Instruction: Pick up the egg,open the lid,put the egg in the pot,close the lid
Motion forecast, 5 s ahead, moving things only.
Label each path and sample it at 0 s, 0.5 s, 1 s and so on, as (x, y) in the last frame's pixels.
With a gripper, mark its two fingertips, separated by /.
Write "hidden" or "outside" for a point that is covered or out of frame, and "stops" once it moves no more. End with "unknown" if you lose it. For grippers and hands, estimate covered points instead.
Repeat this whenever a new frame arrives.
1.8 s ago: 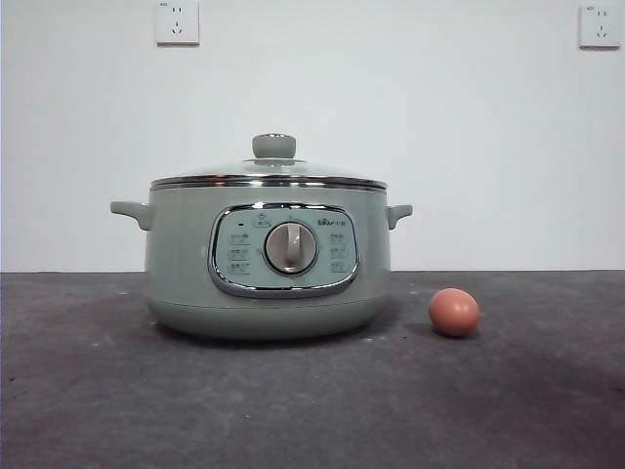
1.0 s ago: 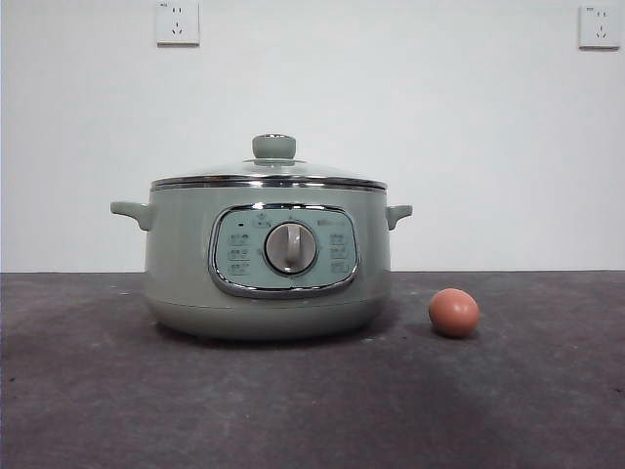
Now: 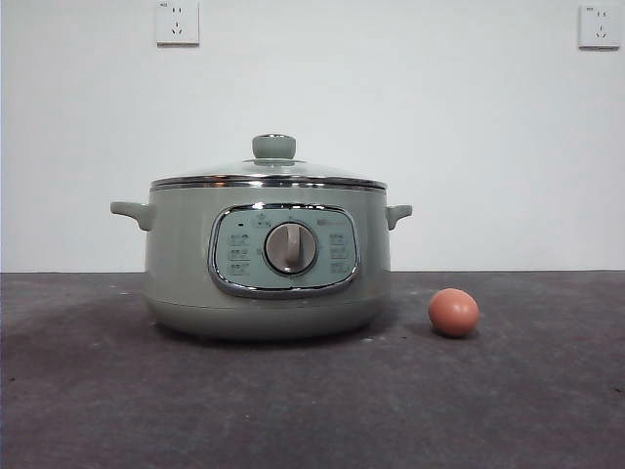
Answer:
glass pot lid with green knob: (270, 169) (270, 169) (270, 169) (270, 169) (270, 169) (270, 169) (273, 135) (274, 104) hidden hidden hidden
left gripper: outside outside (204, 49)/(260, 5) (238, 138)/(295, 110) (253, 158)/(314, 141) (255, 157)/(296, 151) (255, 115)/(294, 111) (255, 77)/(296, 74) outside outside outside
right gripper: outside outside outside outside outside outside outside outside (462, 187)/(542, 213) (421, 294)/(502, 302) (428, 317)/(489, 318)

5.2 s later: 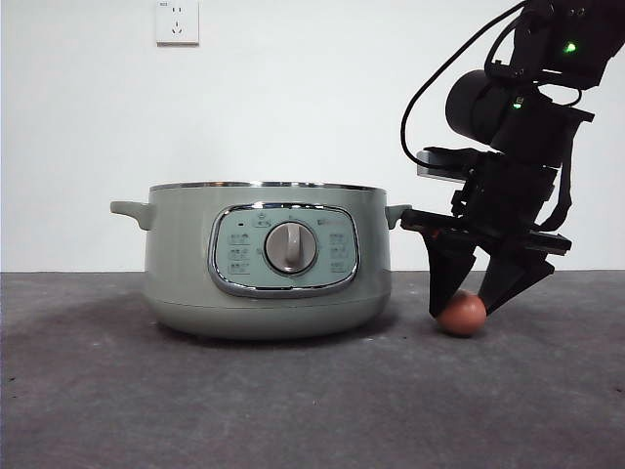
brown egg: (461, 313) (467, 187) (331, 129) hidden hidden hidden hidden hidden hidden hidden hidden
glass pot lid with green knob: hidden hidden hidden hidden hidden hidden hidden (193, 1) (243, 72) (270, 142) (271, 163)
left gripper: outside outside outside outside outside outside outside outside (253, 77)/(292, 72) (257, 116)/(295, 115) (256, 147)/(292, 143)
right gripper: (434, 317)/(482, 315) (442, 189)/(492, 189) (308, 128)/(350, 135) (280, 208)/(313, 212) (274, 248)/(311, 253) (248, 152)/(303, 163) outside outside outside outside outside

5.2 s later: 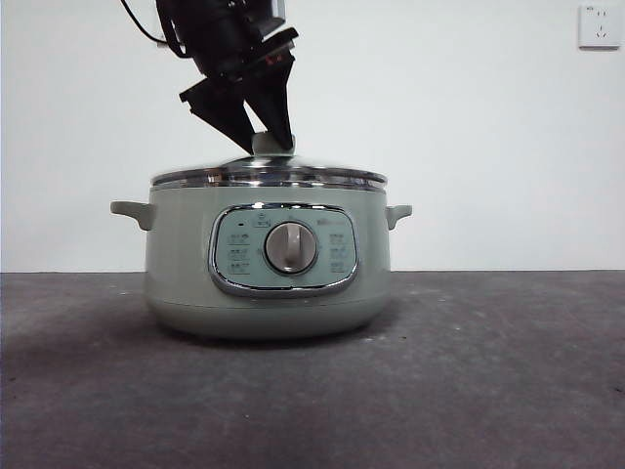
left gripper: (255, 154)/(290, 149) (255, 157)/(290, 152) (255, 157)/(290, 152) (247, 157)/(284, 145) (240, 79)/(268, 57) outside outside outside outside outside outside

